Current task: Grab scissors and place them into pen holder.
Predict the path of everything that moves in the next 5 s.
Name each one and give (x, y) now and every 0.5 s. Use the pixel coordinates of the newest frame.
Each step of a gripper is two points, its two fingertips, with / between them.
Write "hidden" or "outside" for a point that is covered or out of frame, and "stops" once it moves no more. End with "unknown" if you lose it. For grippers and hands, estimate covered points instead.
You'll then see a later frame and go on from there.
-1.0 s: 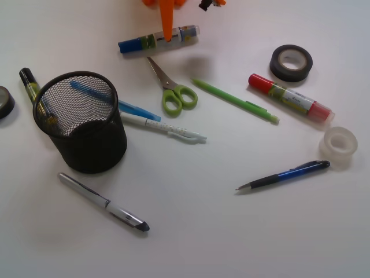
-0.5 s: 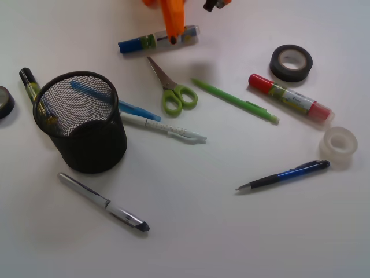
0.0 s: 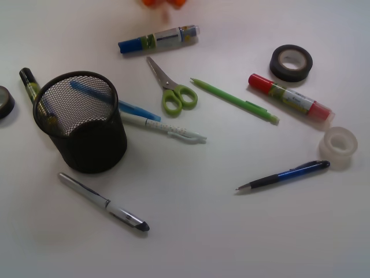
green-handled scissors: (175, 91) (175, 91) (175, 91) (175, 91) (175, 91) (175, 88) (177, 71) (179, 55) (131, 27) (76, 15) (62, 40)
blue-capped marker: (159, 39) (159, 39) (159, 39) (159, 39) (159, 39) (159, 39) (158, 35) (158, 31) stops
orange gripper: outside (178, 65)/(206, 46) (179, 88)/(199, 73) (156, 94)/(176, 81) (168, 102)/(189, 90) (172, 105)/(191, 93) (177, 86)/(193, 77) (181, 68)/(195, 61) outside outside (56, 41)/(39, 36)

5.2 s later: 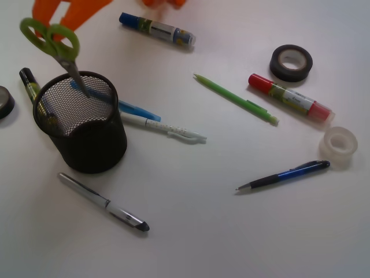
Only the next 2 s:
green-handled scissors: (56, 49) (90, 110) (92, 111) (93, 112) (94, 113)
orange gripper: (56, 41)/(39, 36) (68, 56)/(9, 41) (102, 50)/(62, 40) (136, 45)/(116, 39) (170, 40)/(170, 38)

